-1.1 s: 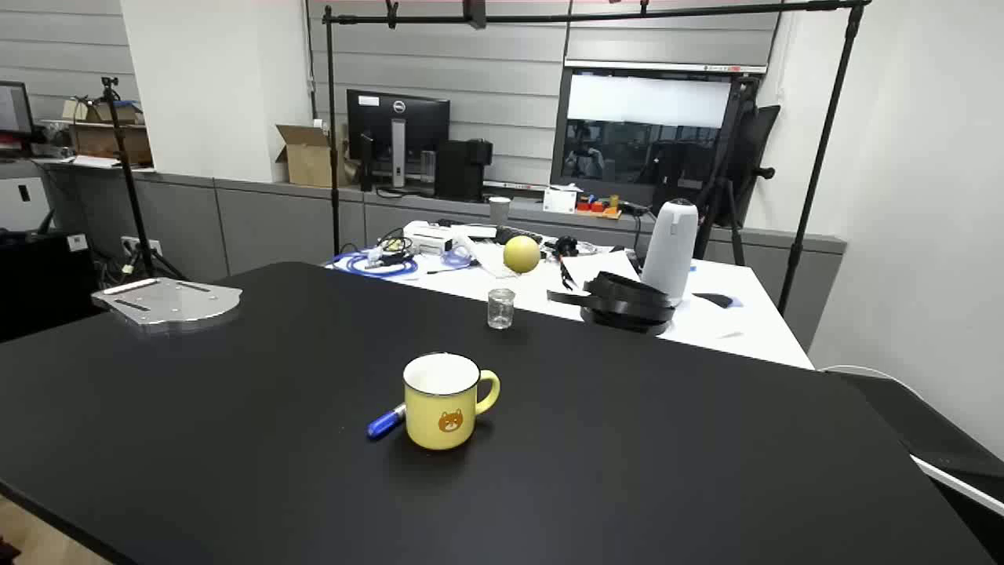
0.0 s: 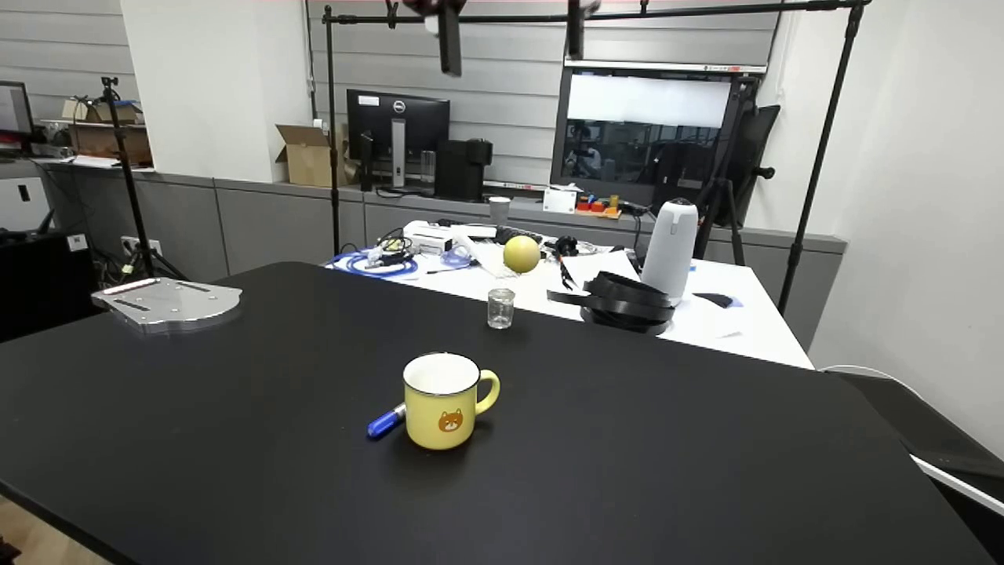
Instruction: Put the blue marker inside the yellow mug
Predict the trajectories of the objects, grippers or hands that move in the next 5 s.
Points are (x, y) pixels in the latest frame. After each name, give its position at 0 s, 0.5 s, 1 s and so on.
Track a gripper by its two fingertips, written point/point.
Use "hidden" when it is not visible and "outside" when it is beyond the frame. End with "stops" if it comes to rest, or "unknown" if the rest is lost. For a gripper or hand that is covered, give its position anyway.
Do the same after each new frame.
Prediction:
gripper: (573, 55)/(460, 72) (481, 192)/(404, 194) (475, 210)/(400, 211) (432, 249)/(371, 250) (354, 317)/(313, 305) (353, 325)/(308, 312) (360, 403)/(308, 379) (390, 416)/(342, 395) (398, 430)/(355, 407) (399, 436)/(376, 419) (396, 427)/(388, 421)

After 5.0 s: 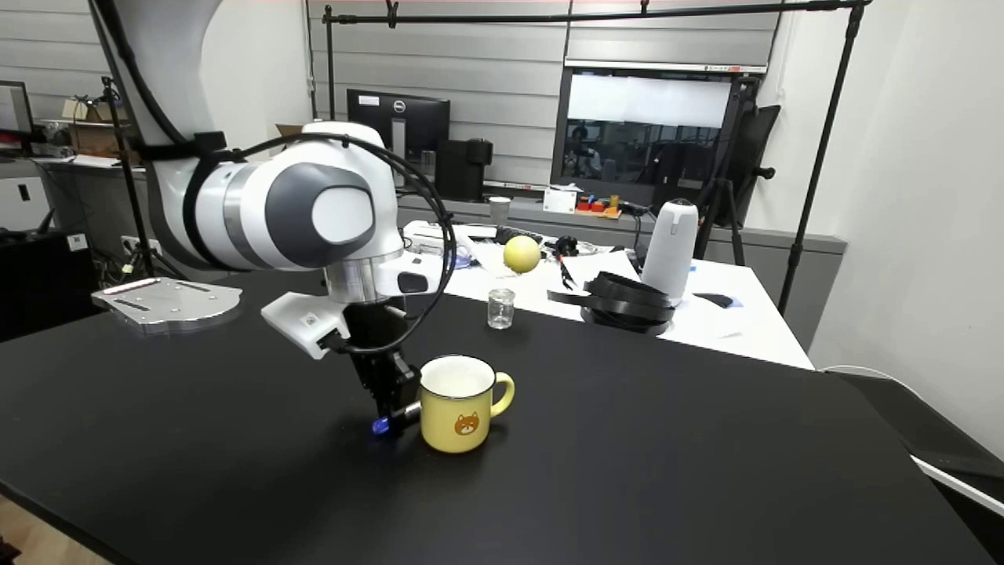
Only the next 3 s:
blue marker: (409, 411) (402, 374) (386, 330) (397, 307) (416, 344) (432, 369) (448, 393)
gripper: (396, 427)/(388, 421) (387, 392)/(378, 386) (371, 342)/(360, 339) (381, 310)/(369, 308) (402, 344)/(388, 342) (410, 371)/(395, 368) (434, 371)/(412, 365)

